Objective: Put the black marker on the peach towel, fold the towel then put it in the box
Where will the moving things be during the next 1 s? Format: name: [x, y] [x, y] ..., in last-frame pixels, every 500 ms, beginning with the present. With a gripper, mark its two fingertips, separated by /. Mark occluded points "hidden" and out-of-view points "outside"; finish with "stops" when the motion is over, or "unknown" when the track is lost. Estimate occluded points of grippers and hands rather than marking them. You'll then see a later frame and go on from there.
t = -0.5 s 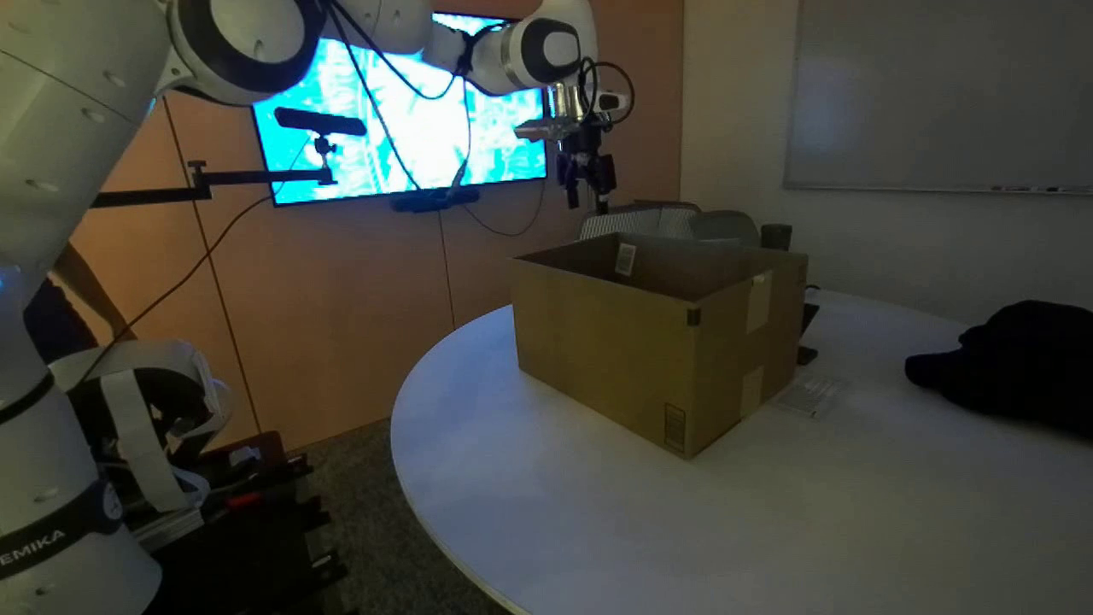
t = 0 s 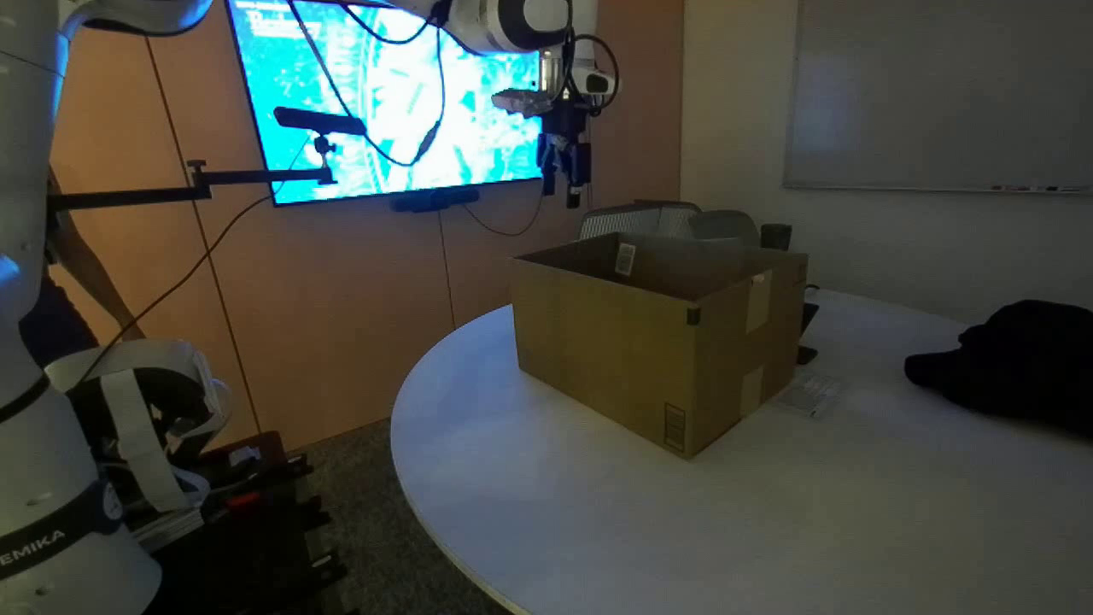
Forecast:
gripper: [573, 207]/[550, 196] [519, 216]/[501, 199] [413, 248]/[397, 232]

